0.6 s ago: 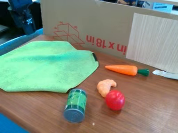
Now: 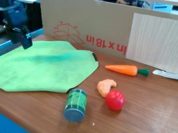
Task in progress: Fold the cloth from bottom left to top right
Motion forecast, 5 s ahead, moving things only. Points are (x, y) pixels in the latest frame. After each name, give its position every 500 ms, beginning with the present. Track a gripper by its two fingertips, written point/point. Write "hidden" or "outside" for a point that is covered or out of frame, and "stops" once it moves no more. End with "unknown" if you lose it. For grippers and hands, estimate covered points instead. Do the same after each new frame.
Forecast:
green cloth: (42, 66) (42, 66) (42, 66) (42, 66) (42, 66) (41, 66) (38, 66) (38, 67) (42, 67) (52, 68) (57, 68)
black robot gripper: (15, 43)/(28, 48) (10, 47)/(19, 53) (4, 52)/(10, 57) (0, 56)/(4, 61) outside outside outside outside outside (53, 42)/(56, 41) (57, 41)/(63, 39)

